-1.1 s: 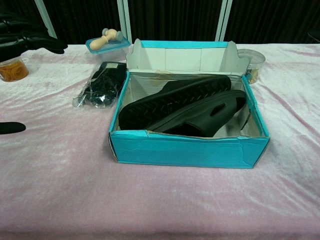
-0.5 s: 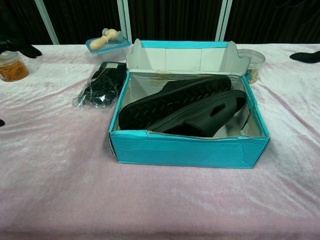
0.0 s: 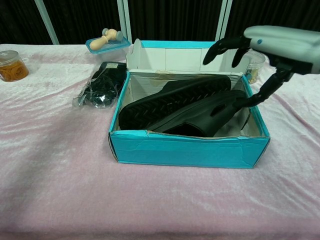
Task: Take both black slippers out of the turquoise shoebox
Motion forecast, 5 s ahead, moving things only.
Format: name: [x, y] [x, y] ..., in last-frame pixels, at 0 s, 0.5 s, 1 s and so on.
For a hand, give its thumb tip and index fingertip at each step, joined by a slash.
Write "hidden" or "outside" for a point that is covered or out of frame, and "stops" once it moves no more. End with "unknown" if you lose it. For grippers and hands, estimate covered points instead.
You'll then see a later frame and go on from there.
black slipper: [194, 119] [194, 119] [195, 120] [196, 122] [196, 125] [196, 102] [267, 23] [304, 52] [311, 58] [314, 77] [306, 105]
turquoise shoebox: [189, 107] [189, 107] [189, 107] [189, 108] [190, 109] [195, 109] stops
left robot hand: outside outside outside outside outside outside outside outside outside [19, 88]/[40, 22] [100, 88]/[116, 34]
right robot hand: [235, 104]/[205, 63] [224, 124]/[189, 89] [223, 128]/[197, 97] [223, 131]/[201, 102] [217, 133]/[201, 106] [225, 102]/[210, 77] [299, 34]/[289, 2] outside outside outside [298, 43]/[309, 11]

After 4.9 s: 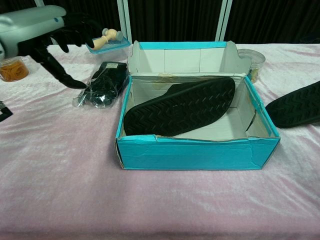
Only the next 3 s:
black slipper: [305, 106] [308, 100] [310, 98] stops
black slipper: [179, 106] [179, 106] [179, 106] [182, 105] [187, 103] [196, 78] [129, 41]
left robot hand: [85, 86]/[103, 32] [158, 96]/[169, 44] [167, 107]/[178, 56] [180, 109]/[190, 63] [185, 106]/[194, 74] [191, 81]/[202, 52] [124, 33]/[136, 14]
right robot hand: [302, 40]/[313, 10] [285, 53]/[296, 15] [291, 54]/[304, 16] [294, 51]/[307, 14] [296, 48]/[309, 12] [294, 41]/[308, 7] outside

